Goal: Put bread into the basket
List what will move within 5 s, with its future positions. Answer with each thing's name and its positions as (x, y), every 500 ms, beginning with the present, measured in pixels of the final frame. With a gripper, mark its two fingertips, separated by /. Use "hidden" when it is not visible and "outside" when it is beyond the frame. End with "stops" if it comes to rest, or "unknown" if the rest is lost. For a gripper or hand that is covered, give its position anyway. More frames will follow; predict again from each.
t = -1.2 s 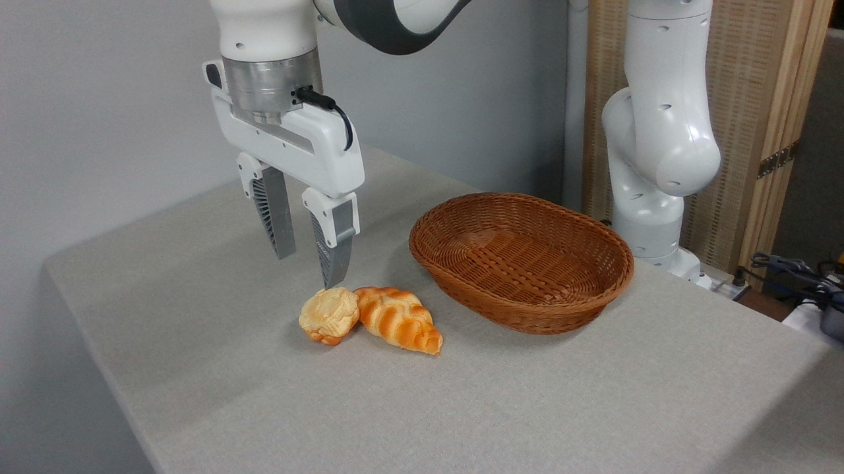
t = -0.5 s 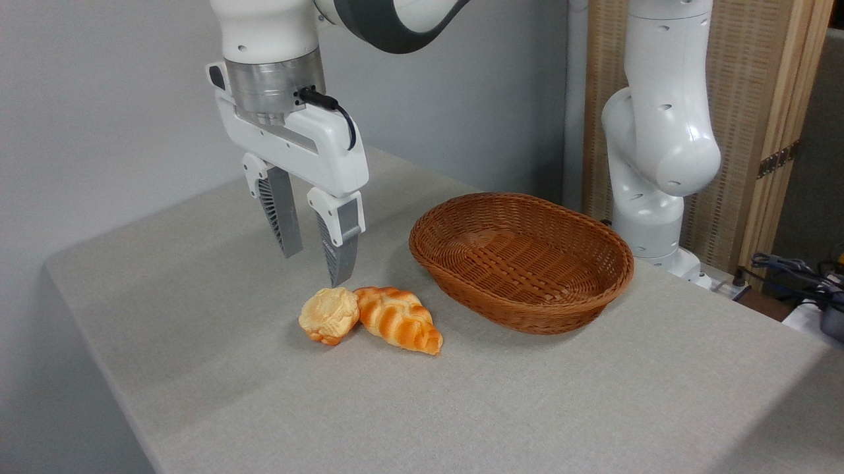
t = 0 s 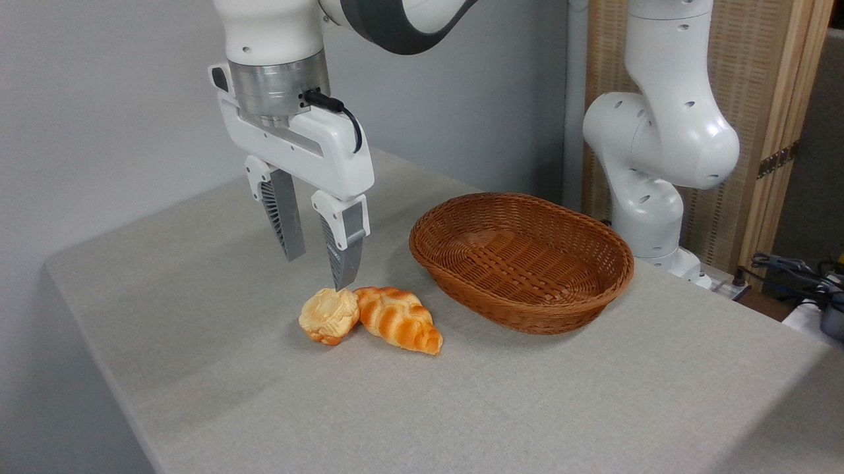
round golden bread bun: (328, 316) (328, 316) (328, 316) (328, 316) (326, 313) (322, 312) (316, 301) (306, 275) (386, 219) (454, 213) (460, 215)
robot gripper: (297, 258)/(343, 287) (297, 257)/(342, 287) (316, 273)/(347, 307) (327, 292)/(343, 327) (324, 302)/(338, 333) (322, 302)/(333, 331) (316, 292)/(325, 317) (306, 267)/(314, 287) (377, 213)/(401, 229) (452, 209)/(471, 228) (459, 209)/(479, 230)

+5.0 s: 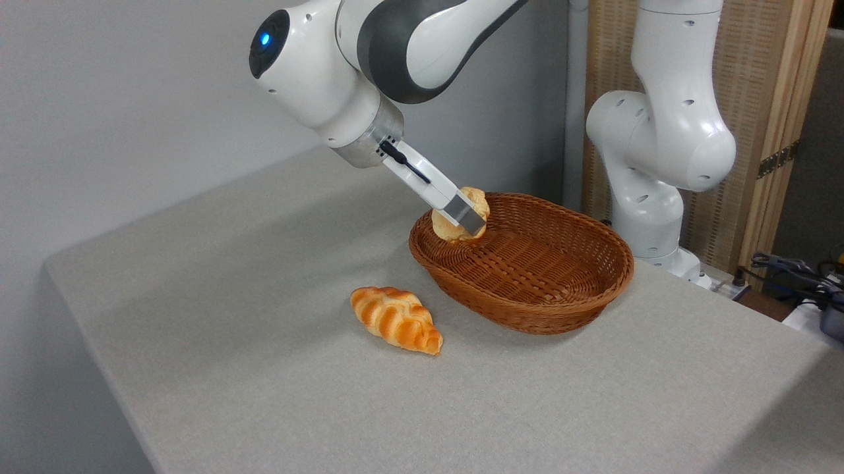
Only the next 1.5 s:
round golden bread bun: (460, 215) (542, 250) (516, 250) (500, 250)
robot gripper: (459, 209)/(479, 230) (442, 208)/(464, 237) (365, 232)/(402, 263) (319, 246)/(365, 279)

